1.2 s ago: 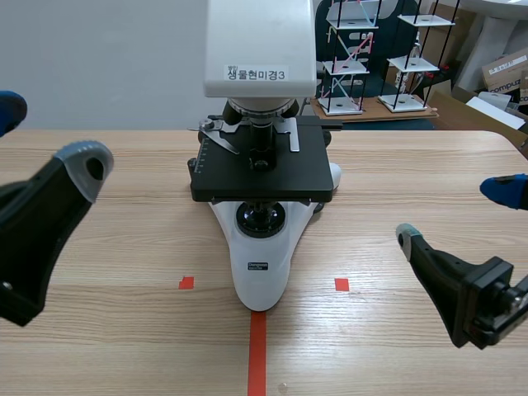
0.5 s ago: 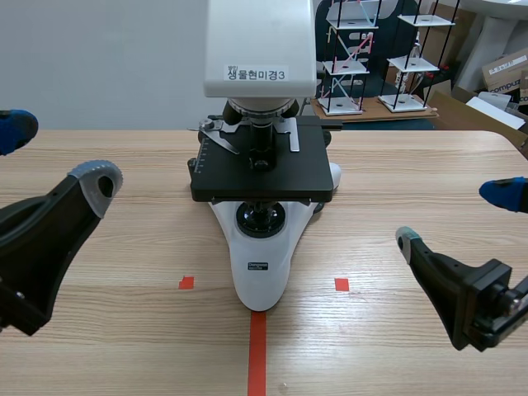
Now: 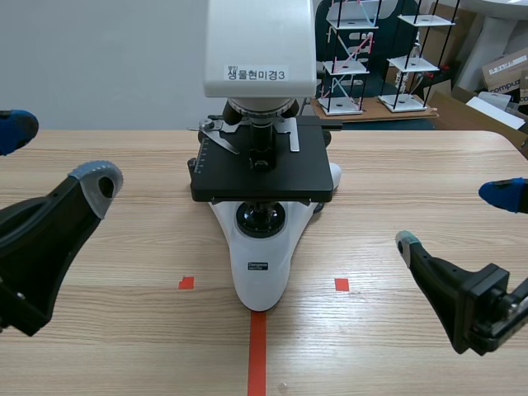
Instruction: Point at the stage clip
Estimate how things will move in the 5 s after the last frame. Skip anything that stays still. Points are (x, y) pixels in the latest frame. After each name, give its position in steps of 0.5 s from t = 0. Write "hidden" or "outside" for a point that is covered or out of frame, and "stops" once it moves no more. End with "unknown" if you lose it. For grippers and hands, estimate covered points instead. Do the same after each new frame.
robot's left gripper: (47, 141) (47, 141) (46, 140) (41, 137) (47, 142) (117, 133) (140, 108) (149, 123) stops

